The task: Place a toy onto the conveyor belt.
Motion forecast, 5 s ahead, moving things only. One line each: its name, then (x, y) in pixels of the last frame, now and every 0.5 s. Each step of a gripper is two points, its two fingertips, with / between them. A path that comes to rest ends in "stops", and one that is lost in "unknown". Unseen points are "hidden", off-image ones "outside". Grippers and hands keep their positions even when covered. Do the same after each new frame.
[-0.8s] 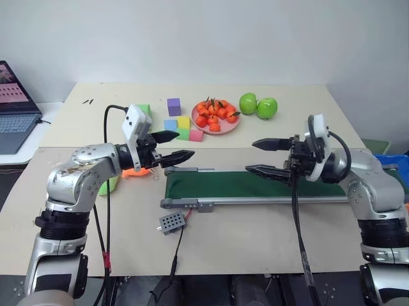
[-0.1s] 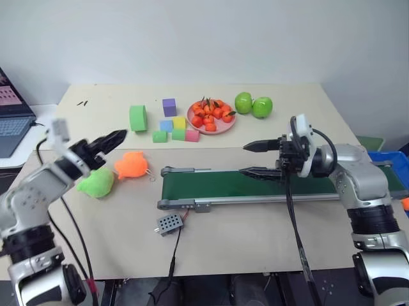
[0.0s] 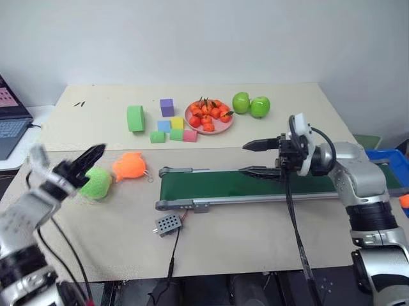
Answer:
green plush toy: (93, 184) (102, 179) (100, 174) (97, 170) (105, 99) (149, 101) (189, 162) (198, 181) (219, 187) (259, 186) (297, 185)
left gripper: (101, 146)/(106, 144) (83, 195)/(89, 212) (87, 184)/(92, 194) (92, 173)/(95, 176) (103, 104)/(107, 104) (148, 103)/(148, 105) (187, 157)/(184, 161) (189, 167)/(186, 184) (182, 166)/(183, 195) (176, 158)/(183, 183) (177, 142)/(188, 164)
right gripper: (242, 147)/(238, 170) (242, 151)/(239, 174) (245, 150)/(241, 173) (249, 149)/(244, 172) (250, 148)/(245, 172) (253, 147)/(248, 171) (258, 146)/(252, 170) (260, 147)/(254, 171) (263, 147)/(257, 171) (272, 141)/(266, 166) (276, 136)/(270, 162)

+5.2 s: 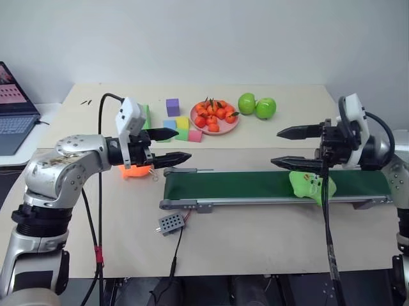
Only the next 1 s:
green plush toy: (313, 185) (350, 184) (382, 183)

